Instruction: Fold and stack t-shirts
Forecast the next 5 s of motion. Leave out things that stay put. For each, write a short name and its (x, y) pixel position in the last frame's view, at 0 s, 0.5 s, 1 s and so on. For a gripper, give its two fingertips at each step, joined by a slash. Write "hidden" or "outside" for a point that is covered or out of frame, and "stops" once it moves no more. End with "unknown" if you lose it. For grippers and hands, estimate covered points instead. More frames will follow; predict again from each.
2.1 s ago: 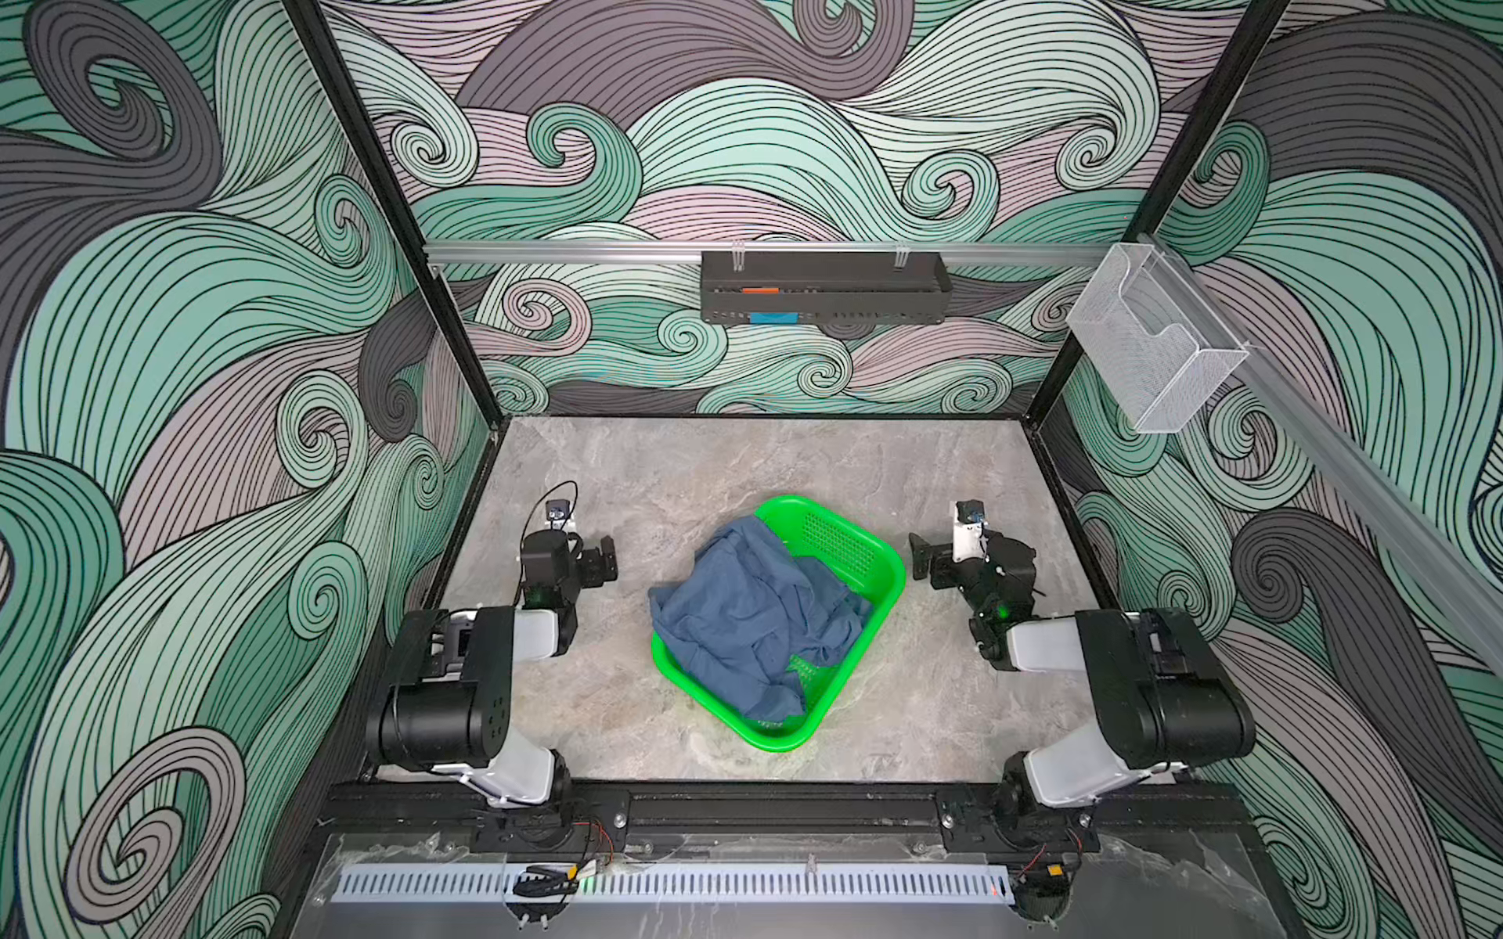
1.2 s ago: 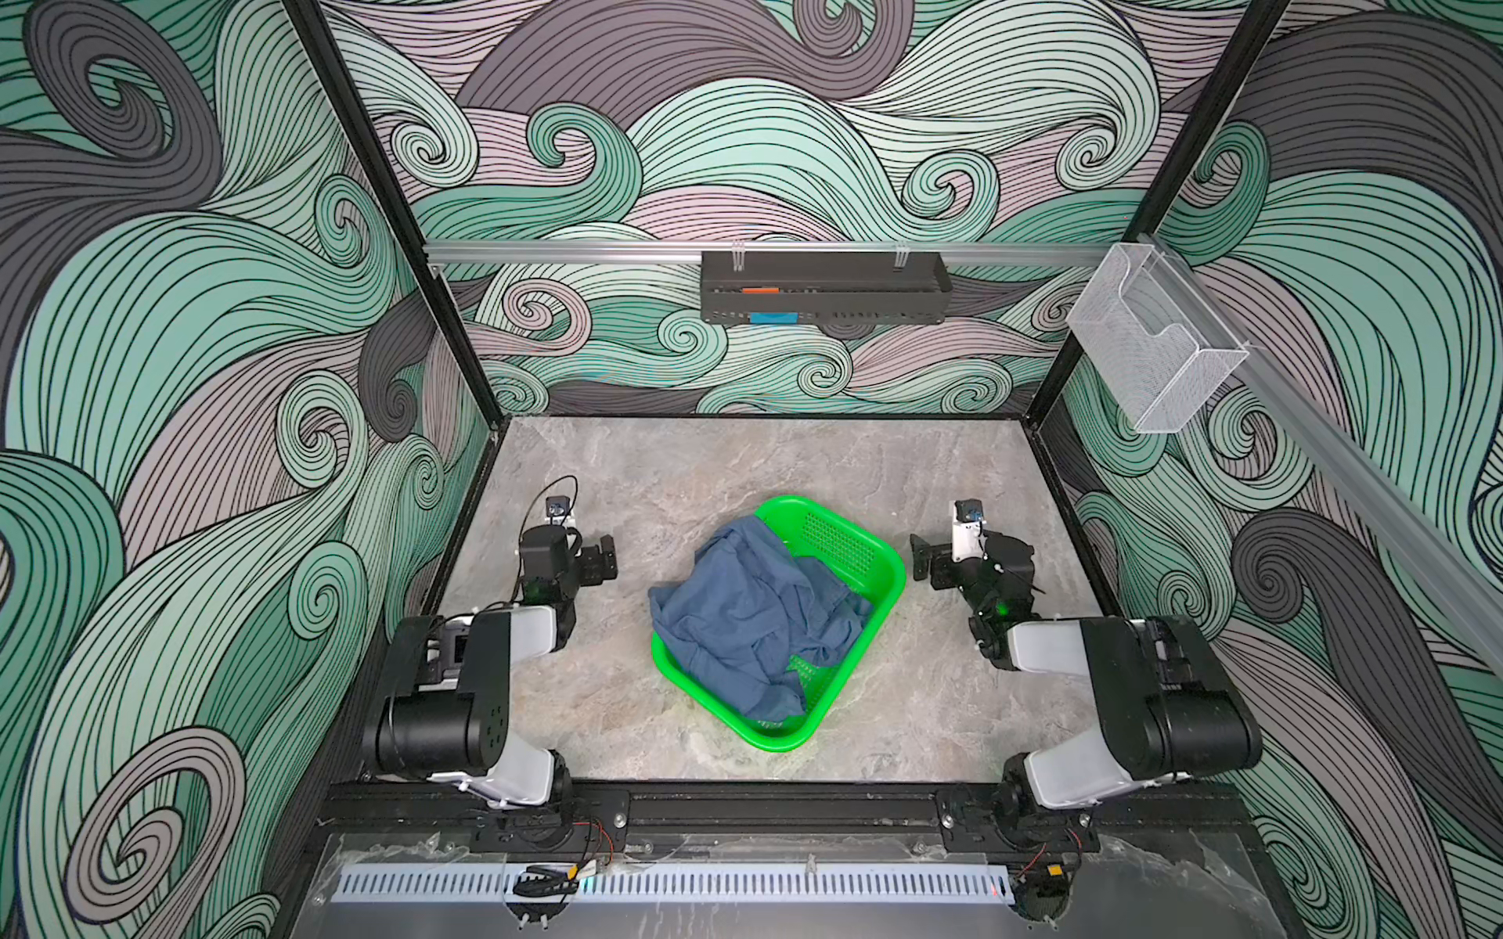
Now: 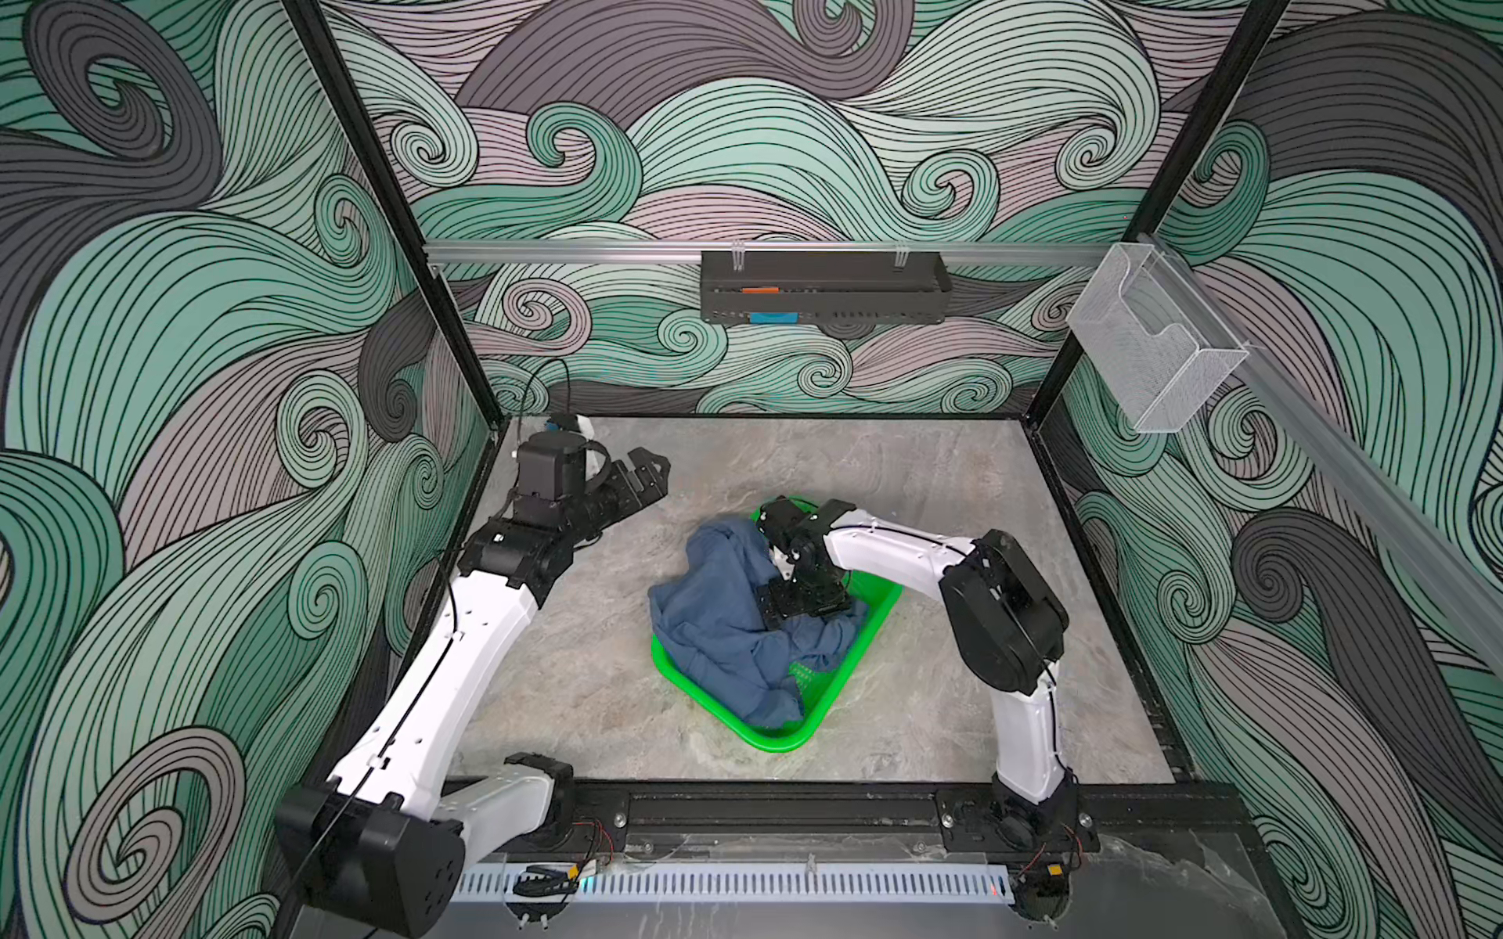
blue t-shirt: (754, 617) (770, 570) (1033, 465) (984, 508) (969, 526) (973, 524) (994, 526) (983, 525) (963, 537) (963, 546) (962, 552)
green plastic basket: (777, 622) (777, 622) (777, 622) (689, 559) (642, 528) (632, 518) (509, 518) (491, 516) stops
robot's left gripper: (618, 492)/(666, 464) (621, 503)/(679, 476) (719, 603)/(780, 596) (672, 558)/(722, 540) (590, 446)/(640, 422) (782, 544)/(831, 524) (672, 529)/(707, 494) (641, 599)/(693, 566) (444, 689)/(498, 623) (435, 672)/(468, 609) (470, 610)/(497, 555)
robot's right gripper: (767, 631)/(818, 617) (800, 520)/(806, 518) (1058, 440)/(1069, 443) (1005, 461)/(1015, 462) (989, 472)/(999, 473) (1005, 475)/(1015, 477) (1040, 485)/(1051, 487) (1016, 483)/(1026, 484) (993, 487)/(1003, 488) (1005, 497)/(1015, 499) (993, 503)/(1003, 504)

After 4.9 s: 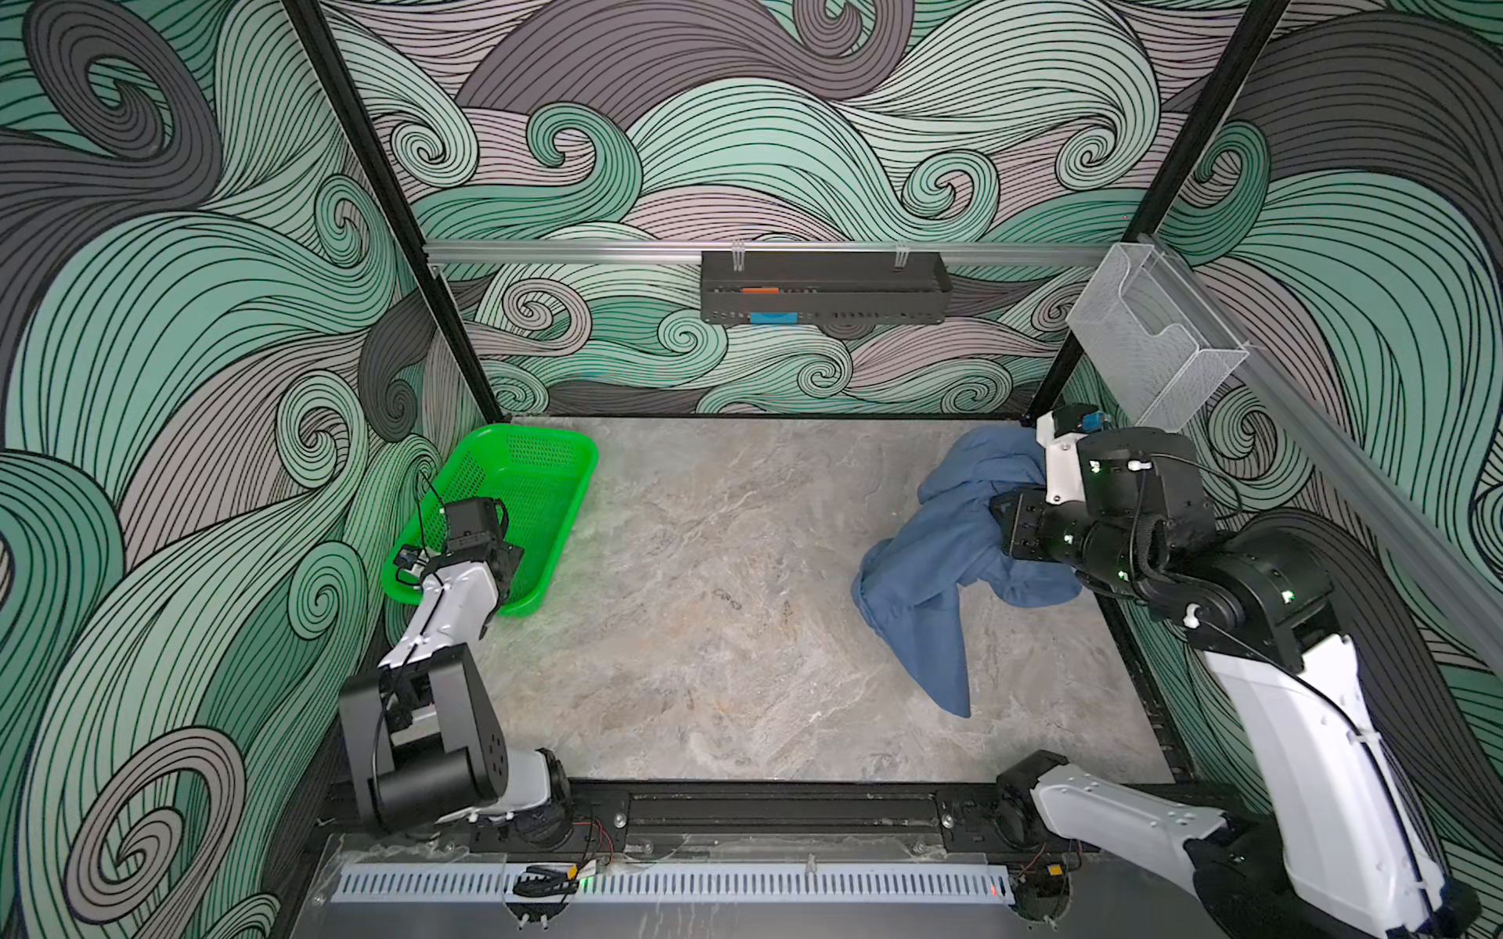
blue t-shirt: (963, 549) (955, 568) (901, 575) (818, 558) (801, 554) (778, 523) (751, 483) (743, 438) (756, 431) stops
green plastic basket: (491, 516) (516, 473) (523, 459) stops
robot's left gripper: (465, 620)/(494, 564) (502, 550)/(525, 501) (544, 539)/(573, 491) (636, 549)/(684, 513) (742, 595)/(758, 589) (778, 483)/(780, 482) (750, 388)/(752, 386) (752, 330)/(753, 327) stops
robot's right gripper: (995, 502)/(1004, 503) (986, 515)/(996, 516) (928, 517)/(937, 519) (810, 461)/(867, 471) (874, 533)/(939, 545) (868, 574)/(921, 588) (843, 551)/(876, 562) (823, 513)/(855, 529) (773, 465)/(804, 475) (789, 460)/(814, 475) (762, 442)/(774, 462)

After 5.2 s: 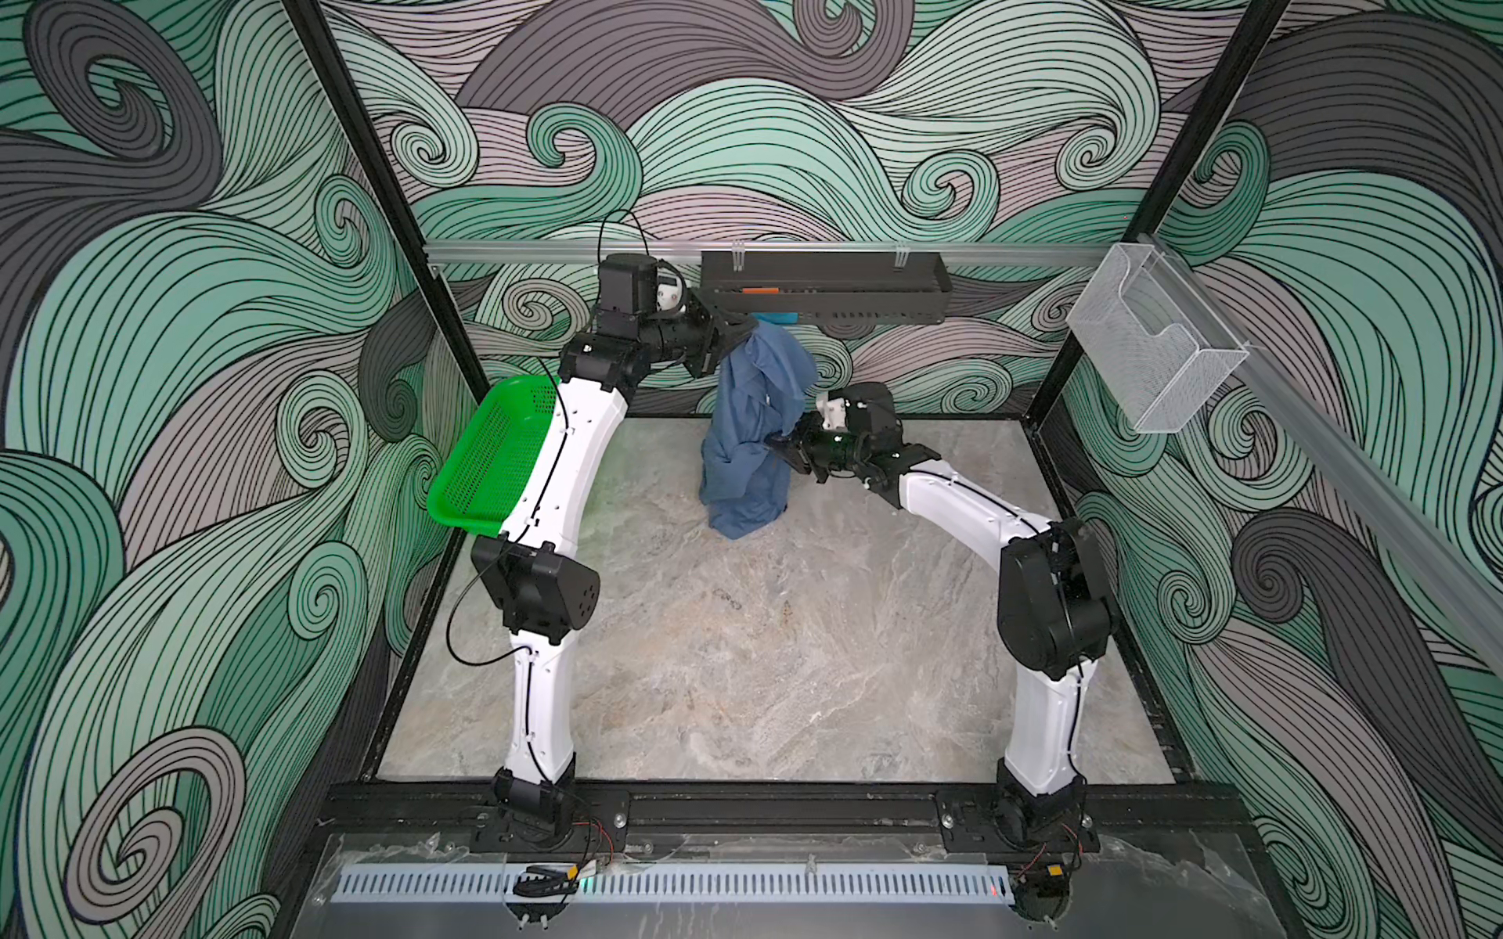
blue t-shirt: (754, 430) (771, 416) (775, 411) (755, 459) (782, 527) (806, 569) (825, 570) (841, 570) (840, 569) (829, 555) (826, 531)
robot's left gripper: (753, 325)/(754, 323) (695, 311)/(696, 308) (660, 287)/(660, 284) (649, 305)/(650, 302) (796, 416)/(798, 414) (804, 442)/(821, 426) (703, 515)/(755, 488) (680, 575)/(733, 550) (683, 569)/(736, 545) (681, 579)/(735, 555) (659, 626)/(709, 608)
robot's right gripper: (767, 438)/(770, 443) (831, 358)/(831, 359) (893, 347)/(894, 348) (903, 422)/(903, 424) (888, 518)/(889, 519) (959, 515)/(970, 524) (918, 625)/(969, 659) (910, 710)/(941, 736) (900, 692)/(925, 712) (906, 600)/(907, 601) (930, 452)/(931, 453)

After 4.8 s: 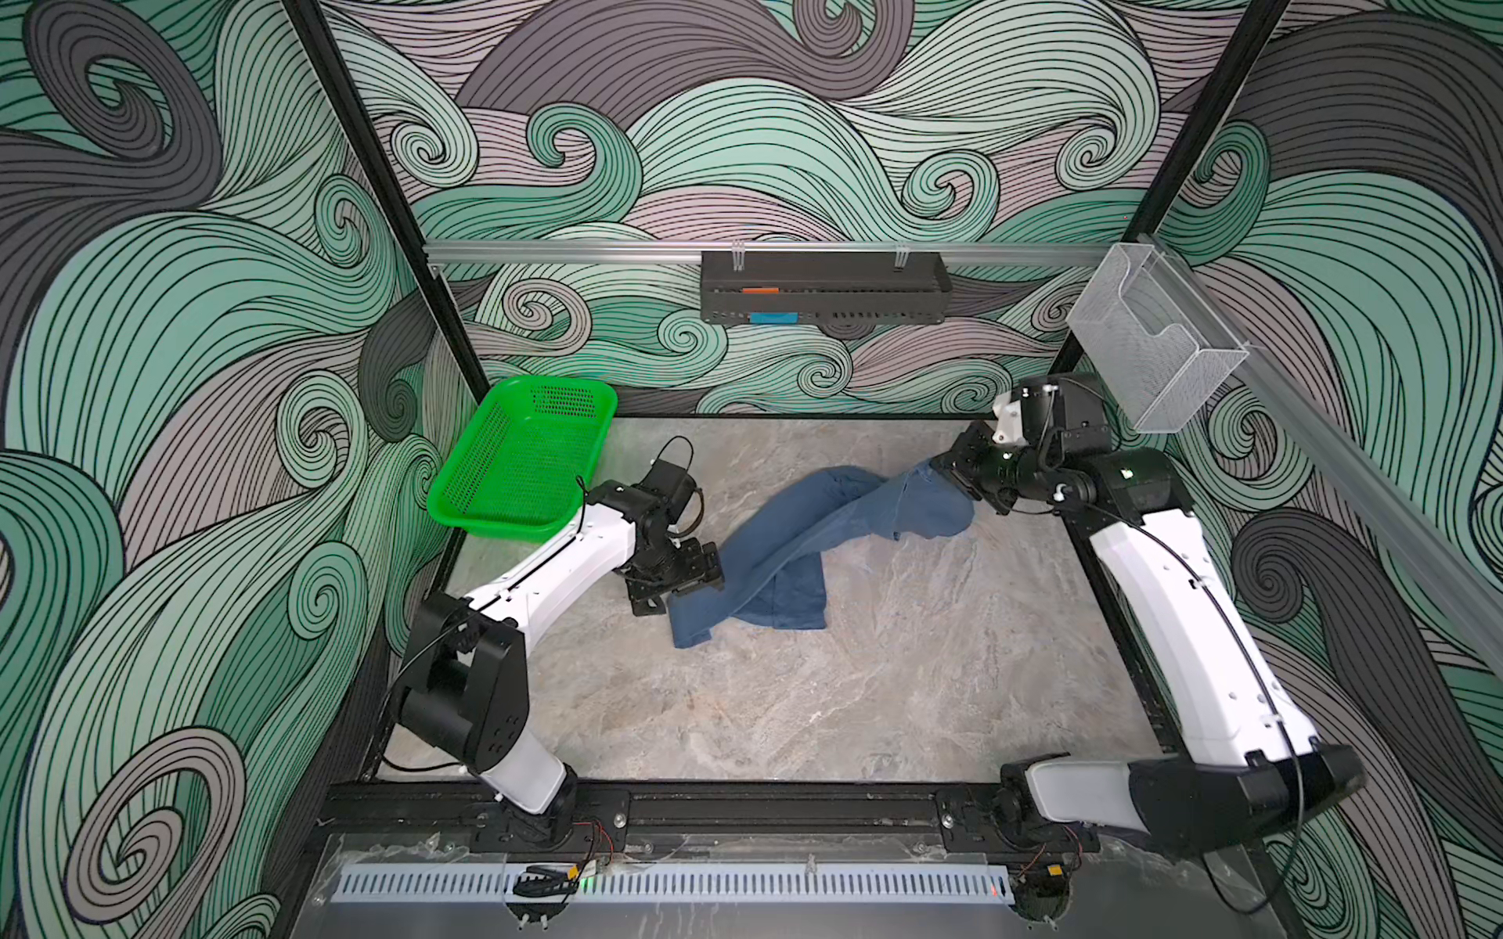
blue t-shirt: (815, 540) (843, 519) (860, 509) (883, 492) (895, 489) (901, 489) (894, 494) (892, 495) (894, 495) (899, 495) (903, 483)
robot's left gripper: (668, 609)/(722, 588) (647, 661)/(692, 646) (674, 652)/(715, 634) (704, 627)/(744, 609) (734, 604)/(773, 585) (760, 596)/(770, 591) (749, 544)/(763, 538) (723, 616)/(746, 606) (737, 601)/(761, 591) (747, 604)/(749, 604) (742, 544)/(744, 544)
robot's right gripper: (934, 463)/(934, 464) (966, 392)/(967, 392) (970, 383)/(971, 384) (1011, 353)/(1012, 354) (1020, 355)/(1021, 356) (1024, 358)/(1025, 359) (1019, 365)/(1020, 366) stops

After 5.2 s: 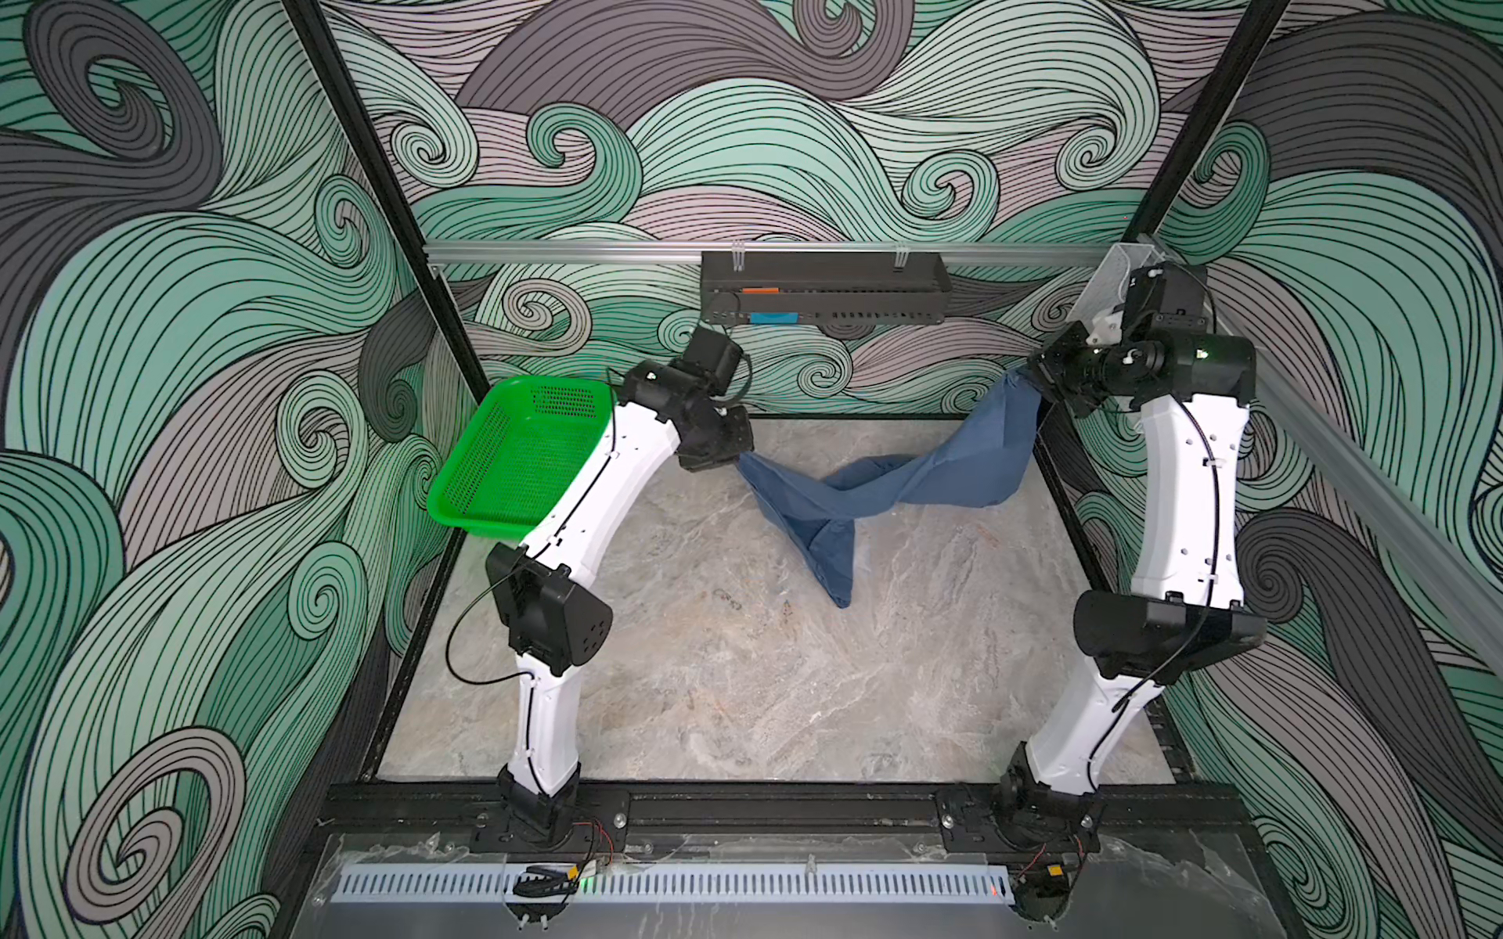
blue t-shirt: (904, 477) (815, 474) (770, 516) (789, 501) (834, 360) (808, 439) (797, 534) (793, 559) (791, 563) (795, 558) (790, 546)
robot's left gripper: (734, 456)/(735, 455) (661, 400)/(663, 399) (436, 353)/(437, 352) (614, 247)/(616, 245) (645, 191)/(645, 189) (688, 471)/(688, 470) (647, 616)/(648, 614) (587, 634)/(629, 594) (646, 556)/(678, 520) (680, 532)/(706, 500) (684, 468)/(705, 438)
robot's right gripper: (1023, 370)/(1024, 371) (1051, 365)/(1052, 366) (1154, 393)/(1154, 394) (1059, 307)/(1059, 308) (1053, 188)/(1053, 189) (962, 483)/(962, 483) (961, 653)/(961, 654) (977, 664)/(1015, 733) (960, 594)/(989, 654) (920, 508)/(951, 555) (926, 571)/(968, 620)

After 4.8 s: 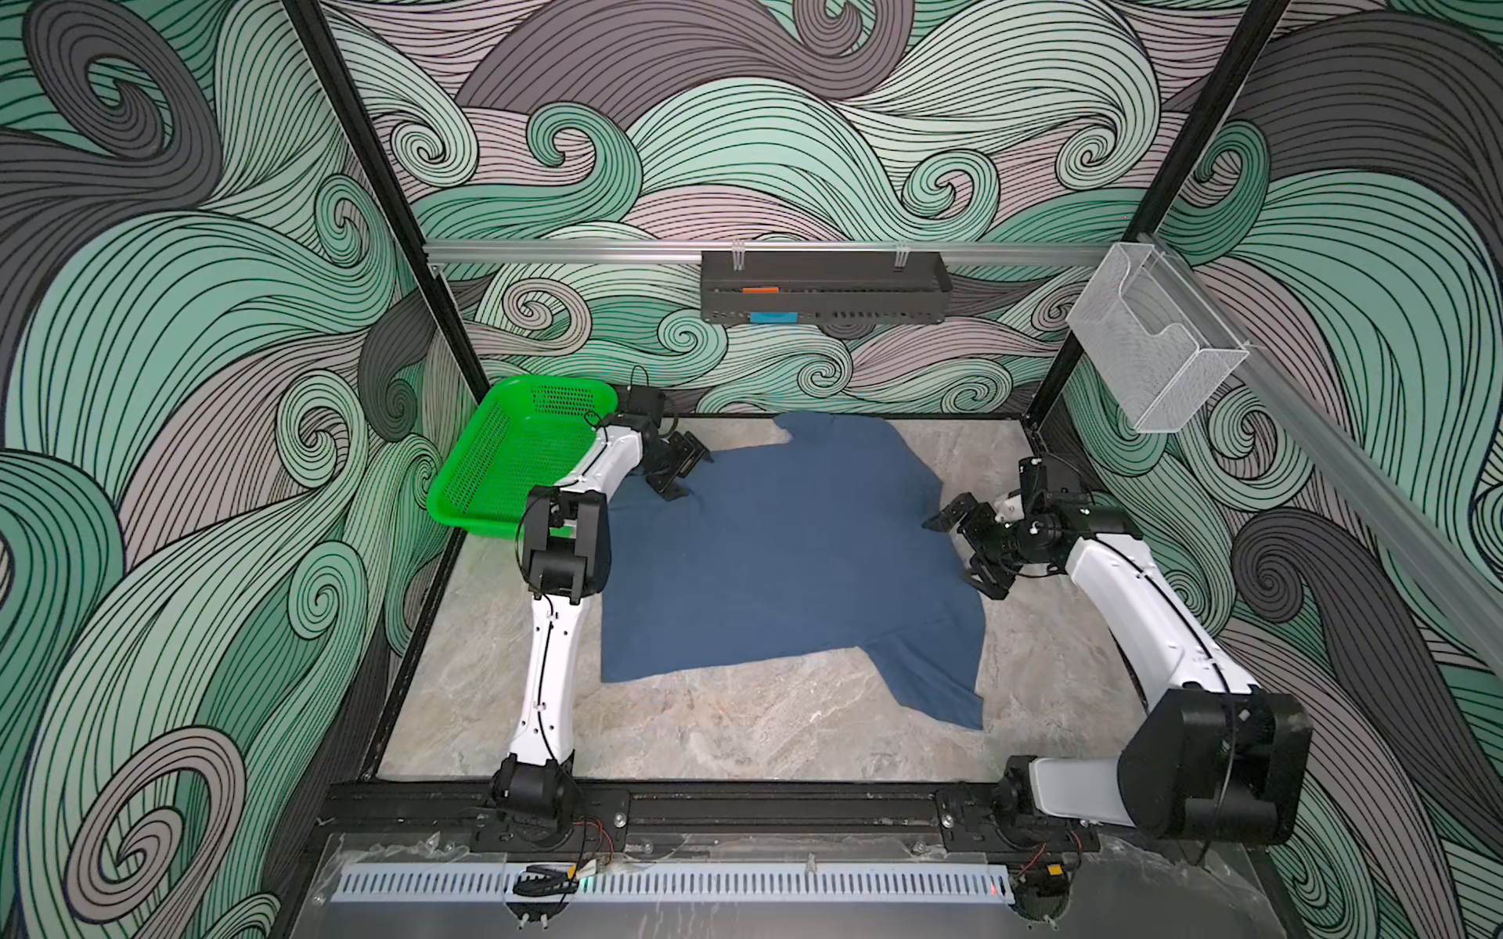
blue t-shirt: (798, 554) (780, 538) (780, 538) (780, 538) (780, 536) (776, 530) stops
robot's left gripper: (686, 491)/(710, 461) (683, 468)/(704, 438) (678, 476)/(701, 445) (664, 470)/(692, 438) (635, 536)/(673, 507) (605, 649)/(644, 619) (577, 647)/(601, 624) (579, 655)/(598, 638) (587, 641)/(588, 640) (583, 644)/(584, 642) (581, 607)/(583, 606)
robot's right gripper: (924, 525)/(959, 574) (917, 649)/(953, 695) (913, 698)/(936, 727) (926, 708)/(944, 723) (937, 696)/(939, 696) (927, 609)/(929, 610) (934, 602)/(936, 603) (940, 600)/(941, 601) (948, 605)/(950, 606) (971, 627)/(972, 628) (980, 599)/(982, 600)

